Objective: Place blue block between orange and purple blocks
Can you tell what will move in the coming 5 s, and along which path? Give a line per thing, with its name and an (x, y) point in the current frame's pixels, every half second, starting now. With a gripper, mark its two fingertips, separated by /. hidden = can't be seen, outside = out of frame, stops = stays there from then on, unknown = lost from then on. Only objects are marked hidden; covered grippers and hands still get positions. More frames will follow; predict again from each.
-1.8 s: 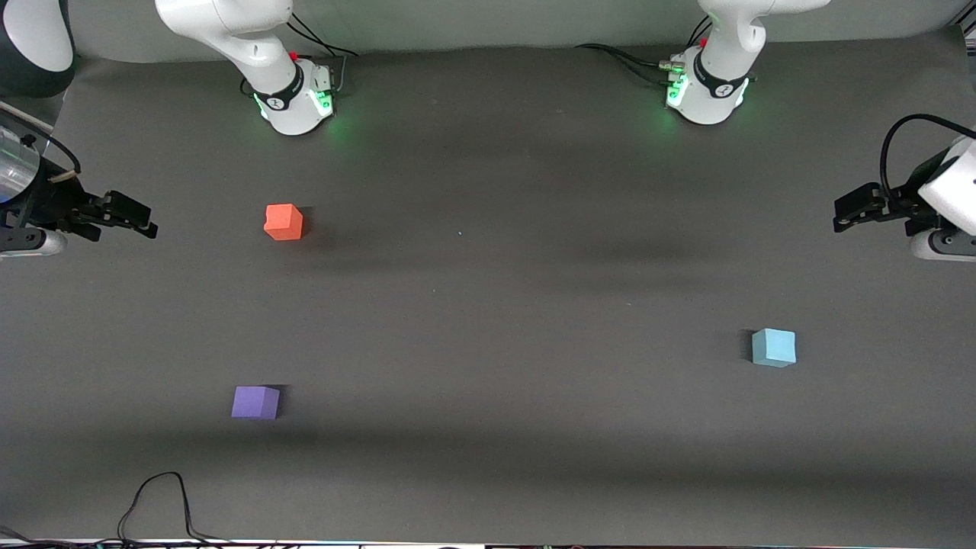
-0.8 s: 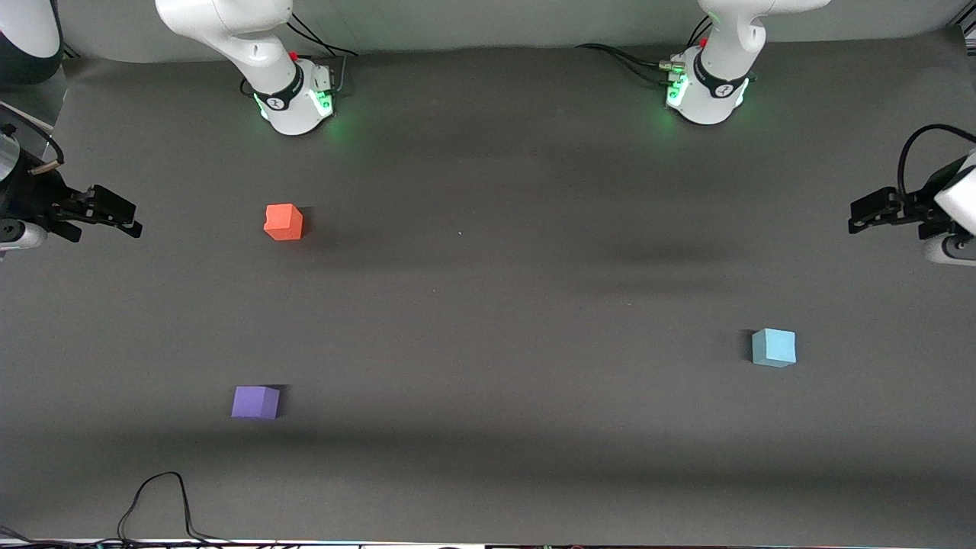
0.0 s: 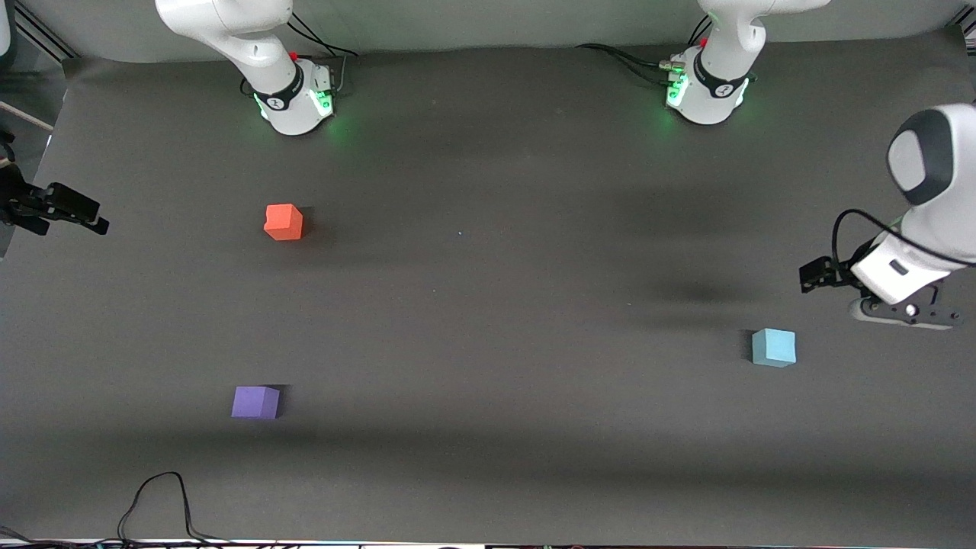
light blue block: (773, 348) (773, 348) (773, 348) (772, 348) (770, 348) (773, 349) (785, 326) (729, 300) (592, 266) (512, 247) (493, 251)
robot's left gripper: (807, 287)/(861, 293) (777, 321)/(826, 327) (757, 341)/(802, 348) (749, 347)/(793, 354) (757, 351)/(783, 356) (760, 353)/(785, 356) (791, 333)/(819, 335) (726, 311)/(756, 309) (567, 273)/(595, 269) (458, 242)/(482, 239) (445, 254)/(467, 250)

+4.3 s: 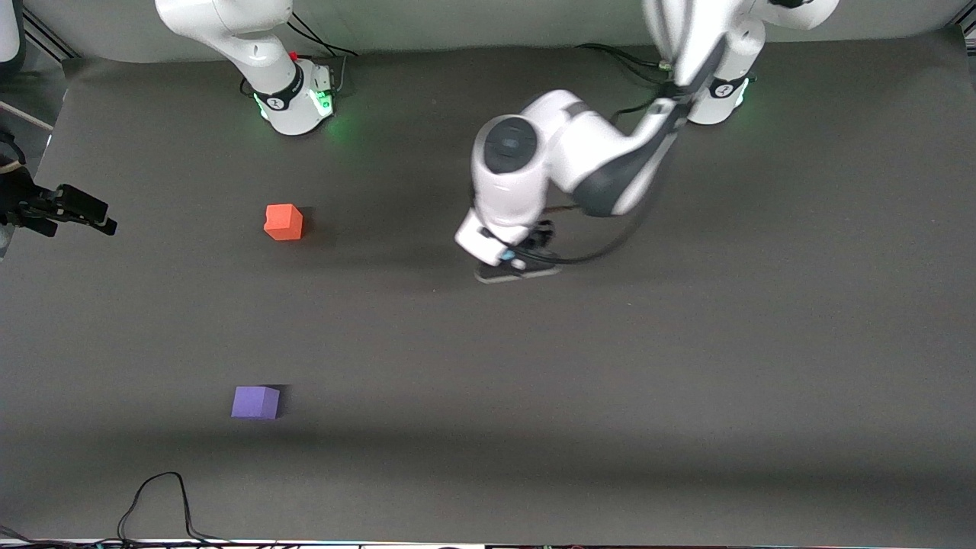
light blue block: (522, 246) (502, 250) (482, 254) (463, 258) stops
robot's left gripper: (495, 256)/(521, 252) (442, 242)/(465, 239) (450, 261)/(471, 257) (447, 264)/(477, 259) (444, 276)/(485, 267) (553, 307)/(603, 298) (752, 292)/(805, 288) (828, 261)/(887, 258) (849, 245)/(912, 241) (855, 238)/(917, 233) (871, 232)/(936, 226)
robot's right gripper: (57, 231)/(112, 230) (57, 231)/(111, 230) (57, 232)/(111, 231) (83, 243)/(137, 241) (128, 263)/(181, 257) (203, 253)/(257, 242) (325, 245)/(373, 229) (387, 237)/(434, 227) (413, 246)/(456, 236) (435, 252)/(474, 242) (440, 260)/(478, 251)

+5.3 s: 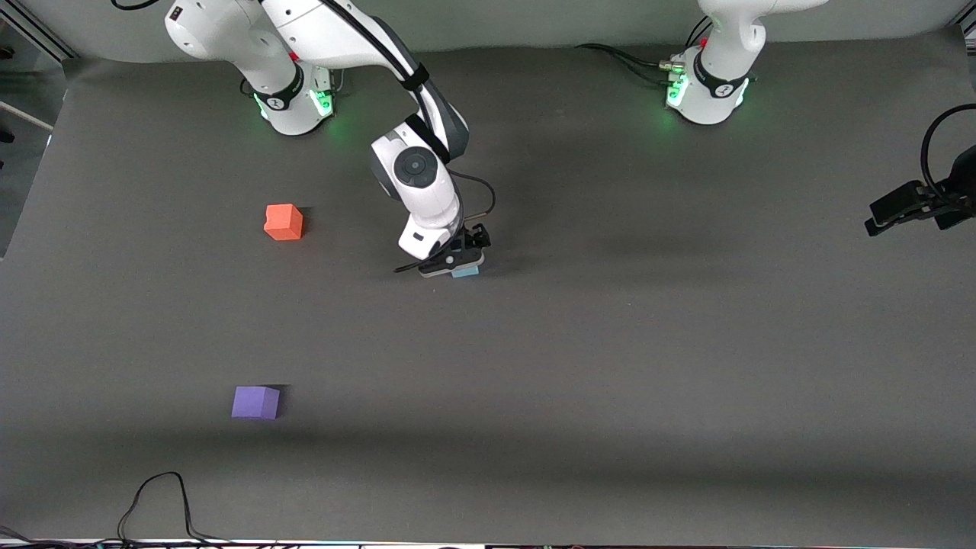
light blue block: (462, 258) (461, 259) (459, 261) (454, 262) (407, 262) (298, 258) (188, 261) (210, 289) (246, 309) (262, 315) (269, 317)
robot's left gripper: (872, 230)/(937, 224) (857, 222)/(924, 219) (850, 221)/(917, 218) (849, 215)/(917, 212) (847, 215)/(915, 213) (846, 215)/(913, 213) (844, 216)/(910, 214) (841, 219)/(908, 218) stops
robot's right gripper: (439, 263)/(477, 254) (445, 264)/(470, 258) (446, 265)/(468, 260) (440, 266)/(462, 262) (391, 265)/(417, 263) (280, 261)/(310, 259) (165, 265)/(195, 262) (188, 295)/(215, 295) (238, 313)/(262, 312) (248, 319)/(271, 318) (259, 320)/(280, 319)

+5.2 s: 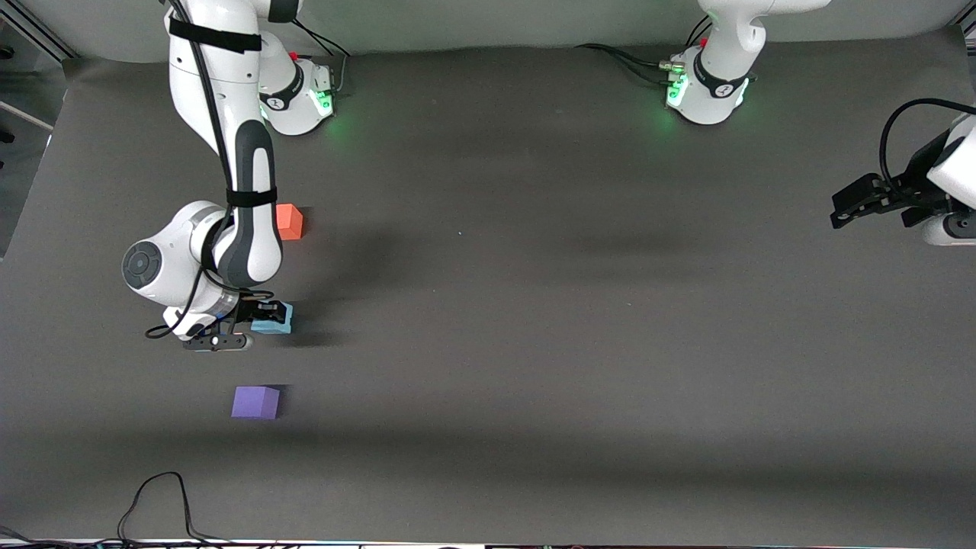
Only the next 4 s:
robot's right gripper: (259, 320)/(281, 319) (259, 321)/(280, 320) (249, 321)/(286, 320) (248, 326)/(287, 325) (242, 319)/(284, 312) (240, 300)/(285, 293) (217, 304)/(267, 301) (190, 301)/(241, 298) (127, 259)/(177, 259)

